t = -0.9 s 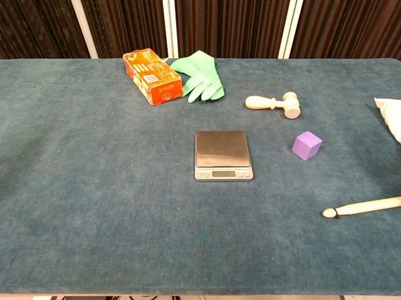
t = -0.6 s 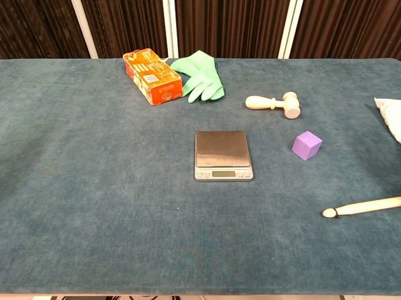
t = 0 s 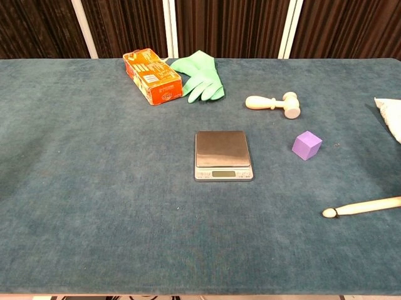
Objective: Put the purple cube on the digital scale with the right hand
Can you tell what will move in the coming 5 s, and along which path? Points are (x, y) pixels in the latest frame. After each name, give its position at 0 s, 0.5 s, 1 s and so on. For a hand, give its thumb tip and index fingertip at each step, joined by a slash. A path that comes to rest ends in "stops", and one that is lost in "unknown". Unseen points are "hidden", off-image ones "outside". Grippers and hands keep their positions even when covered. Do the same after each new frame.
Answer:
purple cube: (307, 146) (307, 146) (307, 146) (307, 146) (307, 146) (308, 145) (302, 140) (267, 130) (230, 142) (219, 144) (219, 144)
five-fingered robot hand: outside (400, 128)/(378, 69) (341, 151)/(310, 108) (322, 151)/(299, 121) (309, 153)/(293, 132) (308, 154)/(296, 136) (303, 149)/(293, 132) (270, 140)/(258, 123) (232, 151)/(221, 133) (225, 154)/(197, 116) (279, 107)/(242, 52)

